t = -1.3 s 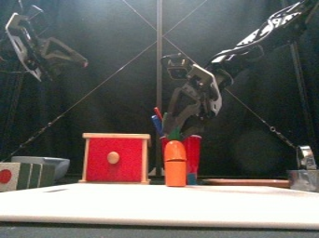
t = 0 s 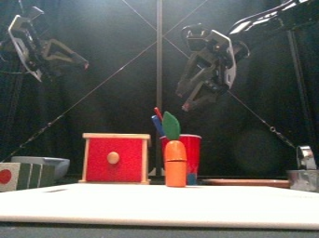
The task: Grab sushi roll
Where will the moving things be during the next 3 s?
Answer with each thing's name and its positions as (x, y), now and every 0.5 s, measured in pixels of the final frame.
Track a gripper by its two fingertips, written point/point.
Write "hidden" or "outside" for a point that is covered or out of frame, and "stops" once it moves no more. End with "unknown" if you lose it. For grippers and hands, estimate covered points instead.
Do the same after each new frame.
left gripper: (87, 64)/(86, 67) (86, 72)/(85, 75) (72, 75)/(70, 99) (60, 85)/(51, 117) (53, 100)/(39, 130) (48, 118)/(30, 143) (43, 135)/(20, 155)
right gripper: (179, 95)/(185, 108) (182, 85)/(189, 100) (192, 79)/(197, 97) (198, 83)/(202, 101) (201, 87)/(204, 104) (202, 90)/(205, 106) (203, 92)/(206, 109)

